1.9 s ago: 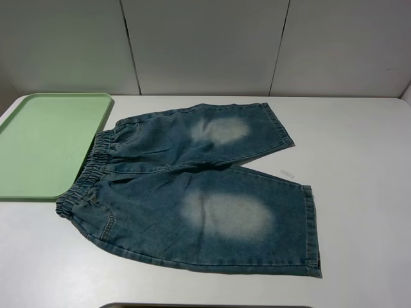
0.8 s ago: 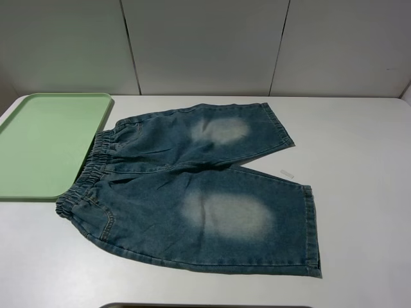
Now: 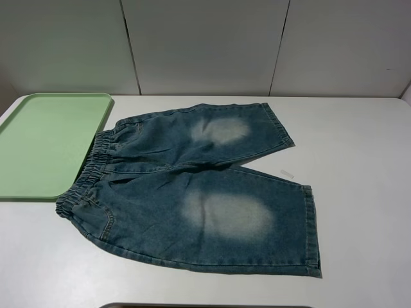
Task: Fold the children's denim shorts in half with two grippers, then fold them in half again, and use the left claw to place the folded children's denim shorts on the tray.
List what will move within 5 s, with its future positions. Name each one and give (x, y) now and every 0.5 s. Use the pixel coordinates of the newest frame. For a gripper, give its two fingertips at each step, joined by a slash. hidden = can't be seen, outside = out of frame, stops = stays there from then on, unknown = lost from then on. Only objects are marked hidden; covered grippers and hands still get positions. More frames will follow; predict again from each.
left gripper: outside outside outside outside outside outside (50, 197)/(56, 114) (47, 226)/(68, 156) (42, 236)/(70, 170) (45, 231)/(71, 165) (48, 229)/(72, 162)
right gripper: outside outside outside outside outside outside (331, 246)/(333, 156) (315, 278)/(311, 192) (305, 296)/(294, 216) (302, 303)/(286, 224) (301, 297)/(282, 220)

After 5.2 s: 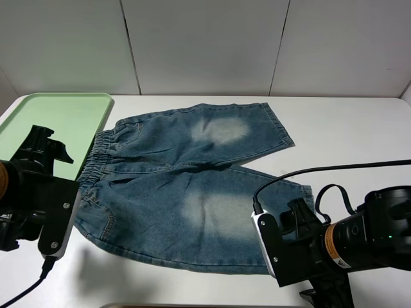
blue denim shorts: (190, 191) (190, 191) (192, 192) (201, 192) stops
left gripper: (49, 229)/(73, 162) (49, 229)/(73, 162) (49, 229)/(73, 162) (44, 232)/(66, 165) (40, 254)/(72, 190) (57, 253)/(89, 196) (71, 248)/(100, 195) (79, 242)/(104, 195) (84, 234)/(101, 201) (89, 226)/(99, 207) (94, 218)/(97, 211)
right gripper: (300, 294)/(279, 218) (301, 276)/(285, 208) (306, 252)/(302, 242) (321, 243)/(318, 236) (323, 241)/(320, 235) (319, 242)/(316, 236) (316, 243)/(313, 236) (315, 243)/(312, 237) (315, 243)/(312, 237) (314, 243)/(311, 237) (313, 241)/(310, 234)

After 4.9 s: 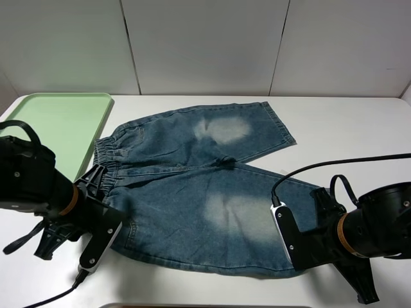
blue denim shorts: (202, 192) (201, 191) (197, 176) (197, 158) (189, 141) (185, 131) (183, 131) (183, 134) stops
left gripper: (94, 219)/(98, 212) (94, 212)/(97, 205) (94, 189)/(95, 182) (92, 169)/(92, 162) (85, 153)/(87, 146) (75, 145)/(77, 139) (72, 136)/(74, 128) (71, 126)/(74, 115) (68, 115)/(73, 101) (52, 90)/(64, 70) (15, 31)/(36, 5)
right gripper: (314, 243)/(311, 237) (306, 227)/(304, 220) (293, 178)/(293, 171) (279, 137)/(280, 130) (274, 110)/(272, 104) (268, 100)/(265, 94) (262, 96)/(259, 91) (257, 92)/(253, 88) (254, 88)/(249, 81) (264, 73)/(253, 57) (283, 18)/(272, 10)

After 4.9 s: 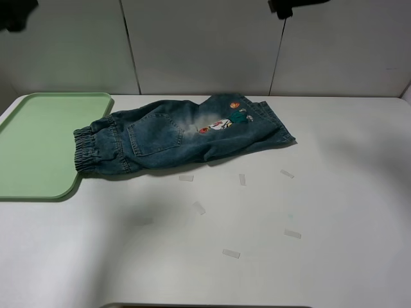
right gripper: (283, 18)/(272, 10) outside outside outside outside outside outside outside outside (305, 24)/(361, 11) (305, 29)/(371, 20)

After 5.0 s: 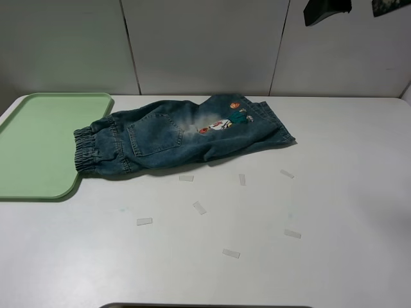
blue denim shorts: (183, 135) (183, 135) (183, 135) (183, 135) (183, 135) (183, 135) (183, 135) (185, 136) (231, 139) (266, 138) (247, 139)
right gripper: (306, 26)/(375, 16) (288, 66)/(331, 64) (280, 88)/(318, 90) (272, 111)/(305, 116) (263, 119)/(293, 126) (258, 120)/(287, 125) (245, 123)/(275, 126) (264, 131)/(268, 133) (314, 133)/(318, 134) (340, 113)/(344, 113) (282, 112)/(287, 112)

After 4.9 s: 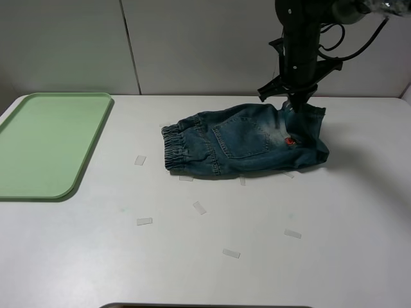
blue denim shorts: (249, 139) (239, 140) (230, 141) (225, 141) (221, 142) stops
right gripper: (293, 110)/(298, 110) (246, 118)/(250, 118) (209, 124)/(214, 123) (188, 126)/(193, 125) (168, 128)/(197, 118) (198, 116)/(237, 103) (287, 97)/(336, 90) outside outside outside outside

